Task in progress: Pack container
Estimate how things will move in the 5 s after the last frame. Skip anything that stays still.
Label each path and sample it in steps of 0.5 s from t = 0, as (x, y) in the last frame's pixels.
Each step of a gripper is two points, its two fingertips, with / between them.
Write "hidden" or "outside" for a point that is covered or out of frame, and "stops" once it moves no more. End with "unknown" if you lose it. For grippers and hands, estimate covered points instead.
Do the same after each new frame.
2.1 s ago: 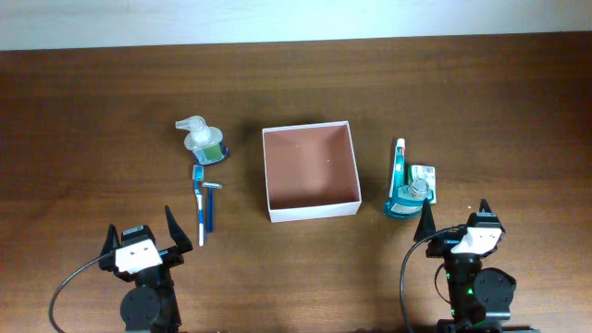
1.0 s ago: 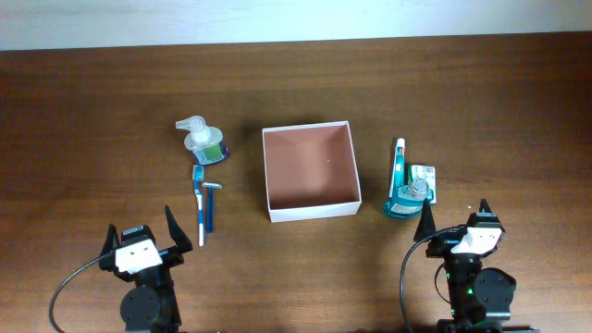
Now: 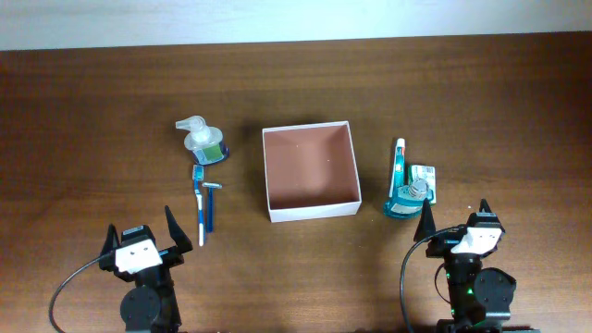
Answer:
robot's right gripper: (427, 201)/(475, 202) (427, 200)/(476, 202) (410, 202)/(454, 195) (405, 205)/(446, 196) (444, 181)/(495, 184) (431, 160)/(476, 167) (412, 174)/(445, 173) (405, 171)/(438, 171) (396, 174)/(428, 173) (398, 179)/(426, 178) (400, 180)/(424, 179)

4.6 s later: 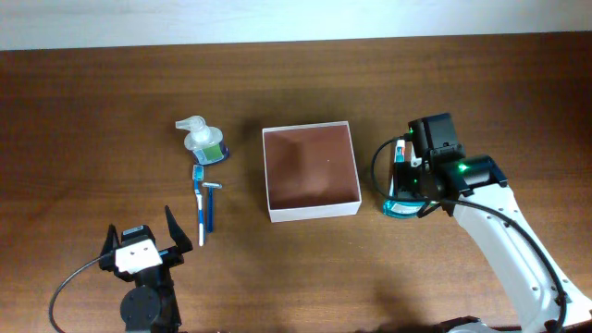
teal mouthwash bottle: (408, 200) (408, 199) (408, 199) (408, 199) (409, 199) (411, 189) (411, 173) (387, 142) (344, 128) (329, 125) (322, 125)
robot's right gripper: (398, 179)/(426, 179) (401, 180)/(423, 179) (407, 178)/(421, 178) (405, 182)/(424, 182) (407, 182)/(420, 182) (408, 180)/(420, 181) (413, 148)/(423, 148) (393, 118)/(403, 117) (337, 100)/(346, 98) (322, 97)/(331, 95) (317, 102)/(326, 100)

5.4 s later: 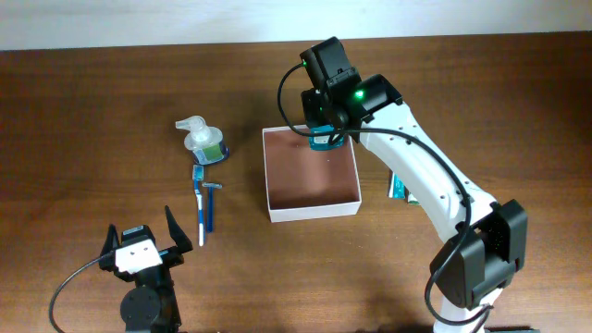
robot's right gripper: (319, 104)/(328, 102) (320, 109)/(329, 107) (321, 111)/(330, 110) (321, 112)/(330, 110) (314, 115)/(339, 111) (316, 110)/(343, 105) (389, 100)/(424, 100) (418, 142)/(450, 147) (411, 175)/(440, 180) (406, 177)/(431, 179) (409, 181)/(430, 183)

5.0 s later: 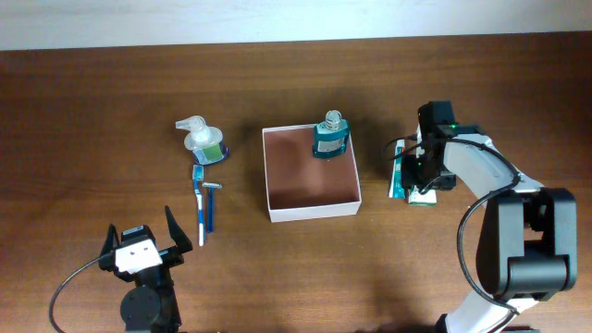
green and white soap pack: (422, 185) (425, 184) (429, 189) (399, 163) (353, 167) (331, 173) (322, 172) (321, 173) (322, 183) stops
robot's right gripper: (408, 181)/(430, 183) (415, 182)/(433, 184) (423, 187)/(432, 189) (394, 158)/(404, 158) (346, 164)/(356, 163) (320, 171)/(330, 169) (314, 170)/(323, 168) (314, 170)/(323, 169) (317, 179)/(326, 177) stops

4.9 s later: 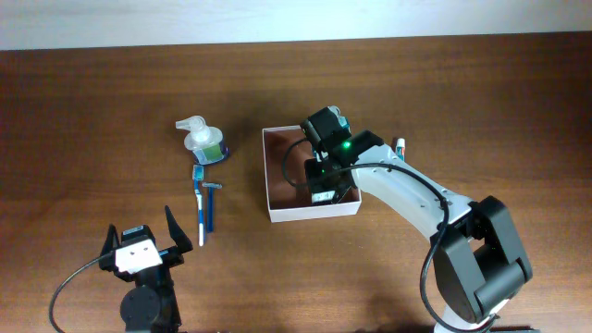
green and white soap pack: (322, 186) (310, 186) stops
teal toothpaste tube: (398, 170) (398, 170) (398, 170) hidden (398, 170) (398, 170) (398, 170) (398, 170) (398, 171) (404, 170) (411, 165)
robot's right gripper: (314, 180)/(329, 177) (315, 181)/(331, 179) (319, 174)/(336, 172) (348, 169)/(367, 168) (387, 155)/(408, 158) (390, 157)/(410, 160) (389, 158)/(409, 162) (387, 161)/(414, 167) (397, 165)/(406, 167) (402, 170)/(404, 171) (417, 155)/(418, 155)

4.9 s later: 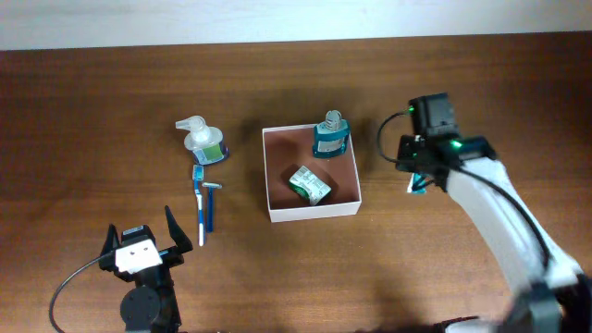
teal toothpaste tube: (418, 163) (380, 175) (369, 177) (363, 175) (358, 174) (347, 176) (345, 175) (344, 178) (332, 180) stops
robot's right gripper: (418, 154)/(418, 155) (375, 167)/(375, 167) (361, 173)/(362, 173) (360, 174)/(361, 174) (352, 168)/(353, 168) (341, 169)/(342, 169) (339, 167)/(341, 167) (337, 170)/(339, 170) (334, 168)/(340, 167) (357, 162)/(366, 160) (426, 151)/(454, 156)

